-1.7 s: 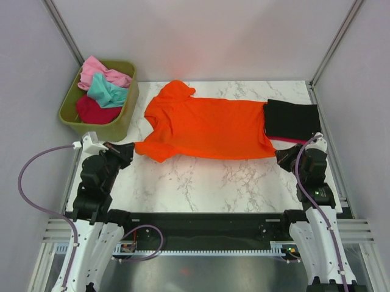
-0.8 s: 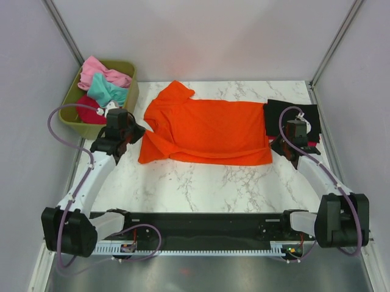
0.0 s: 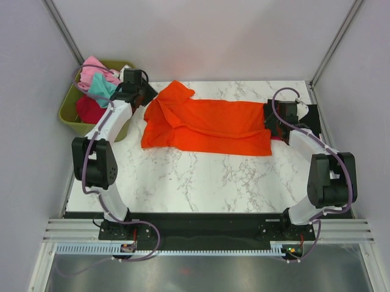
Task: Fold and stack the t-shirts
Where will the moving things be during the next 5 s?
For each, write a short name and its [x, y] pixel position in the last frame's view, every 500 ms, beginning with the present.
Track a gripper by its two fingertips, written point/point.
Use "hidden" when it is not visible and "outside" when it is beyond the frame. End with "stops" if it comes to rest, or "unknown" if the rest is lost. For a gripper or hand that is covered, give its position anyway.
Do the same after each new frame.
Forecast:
orange t-shirt: [204, 123] [204, 123] [204, 123] [207, 125] [210, 126] [211, 128] [212, 130] [213, 131] [213, 132] [212, 132] [209, 132]
robot's left gripper: [152, 98]/[157, 93] [147, 118]/[157, 108] [159, 153]/[170, 144] [157, 151]/[168, 141] [159, 148]/[169, 139] [166, 150]/[174, 139] [150, 147]/[150, 146] [132, 150]/[139, 137] [144, 160]/[152, 149] [150, 160]/[151, 158] [135, 144]/[136, 143]
robot's right gripper: [268, 123]/[276, 130] [267, 132]/[276, 140] [261, 150]/[270, 158] [268, 151]/[268, 151] [274, 152]/[274, 152] [274, 152]/[274, 152] [280, 150]/[280, 150] [282, 151]/[282, 151] [282, 152]/[282, 152] [282, 152]/[282, 152] [279, 155]/[279, 155]

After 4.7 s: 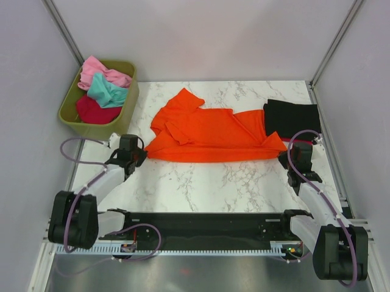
orange t-shirt: [212, 133] [208, 135] [207, 136] [207, 136] [207, 135] [208, 131] [206, 127] [202, 144] [200, 135] [196, 75] [200, 120]
robot's left gripper: [144, 153]/[144, 153] [133, 155]/[139, 147] [134, 165]/[143, 152] [143, 171]/[151, 161] [147, 163]/[150, 158] [145, 152]/[145, 152] [123, 112]/[123, 112] [80, 98]/[80, 98] [125, 97]/[125, 97] [126, 51]/[126, 51] [140, 126]/[140, 126]
robot's right gripper: [281, 153]/[281, 153] [277, 157]/[277, 157] [277, 157]/[277, 157] [277, 157]/[277, 157] [277, 157]/[277, 157] [277, 155]/[277, 155] [296, 117]/[296, 117] [329, 103]/[329, 103] [289, 97]/[289, 97] [279, 72]/[279, 72] [265, 131]/[265, 131]

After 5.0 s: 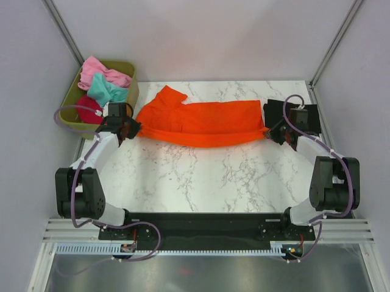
orange t-shirt: [200, 120] [200, 136] [200, 141] stops
robot's left gripper: [140, 128]/[140, 128] [133, 155]/[139, 146] [127, 149]/[139, 133] [140, 119]/[152, 106] [151, 101]/[162, 89] [156, 101]/[167, 90] [153, 100]/[165, 91] [153, 99]/[164, 91] [158, 95]/[167, 89] [165, 100]/[172, 96] [169, 98]/[169, 98]
robot's right gripper: [265, 133]/[265, 133] [269, 154]/[272, 157] [270, 140]/[278, 145] [254, 119]/[262, 122] [257, 110]/[267, 115] [261, 108]/[269, 113] [260, 112]/[260, 112] [263, 112]/[263, 112] stops

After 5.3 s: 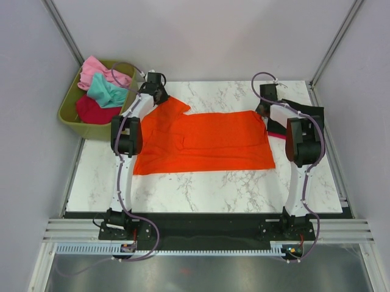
orange t-shirt: [200, 141] [200, 141] [200, 141] [200, 142] [199, 145] [200, 148] [200, 149] stops
robot's left gripper: [167, 99]/[167, 99] [164, 88]/[164, 88] [159, 91]/[159, 91] [153, 98]/[153, 98] [148, 104]/[148, 104] [148, 112]/[148, 112] [143, 117]/[143, 117] [140, 130]/[140, 130] [141, 151]/[141, 151] [135, 156]/[148, 147] [137, 149]/[148, 139]
robot's right gripper: [264, 113]/[264, 113] [265, 113]/[265, 113] [267, 113]/[267, 113] [270, 116]/[270, 116] [270, 122]/[270, 122] [271, 127]/[271, 127] [272, 132]/[272, 132] [273, 141]/[273, 141] [270, 143]/[280, 150] [239, 137]/[247, 139] [188, 132]/[196, 131]

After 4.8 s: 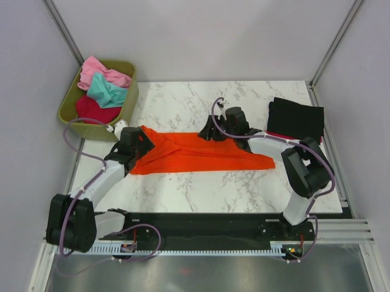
robot's left gripper: [138, 152]/[151, 142] [138, 140]/[147, 131] [146, 131]/[146, 130] [144, 131]/[144, 131] [142, 133]/[143, 133] [142, 135]/[149, 128] [147, 126]/[147, 126] [146, 128]/[146, 128] [145, 135]/[145, 135] stops
robot's right gripper: [199, 135]/[208, 135] [175, 134]/[182, 133] [167, 141]/[171, 140] [168, 142]/[168, 142] [171, 148]/[171, 148] [173, 152]/[173, 152] [176, 157]/[176, 157] [179, 169]/[184, 166] [178, 164]/[180, 162] [162, 167]/[162, 167] [161, 176]/[161, 176]

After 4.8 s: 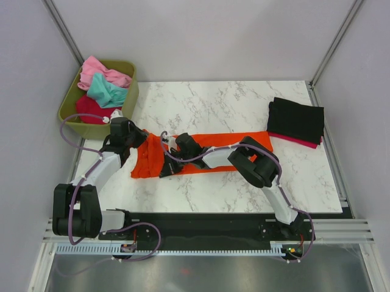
orange t-shirt: [202, 154] [202, 154] [202, 154] [202, 154] [203, 152] [211, 147] [209, 141] [205, 160] [205, 161] [205, 161] [208, 156]
robot's left gripper: [147, 134]/[147, 134] [145, 143]/[153, 133] [141, 168]/[150, 155] [143, 182]/[151, 169] [149, 166]/[155, 154] [164, 140]/[169, 131] [173, 118]/[177, 110] [181, 108]/[186, 101] [179, 114]/[187, 105] [175, 124]/[184, 115] [177, 125]/[185, 118]
robot's right gripper: [161, 176]/[161, 176] [165, 166]/[168, 164] [190, 147]/[194, 146] [208, 141]/[213, 141] [227, 136]/[234, 135] [229, 142]/[236, 141] [213, 150]/[220, 148] [195, 177]/[208, 172] [213, 146]/[227, 146] [218, 128]/[225, 130] [209, 109]/[214, 111]

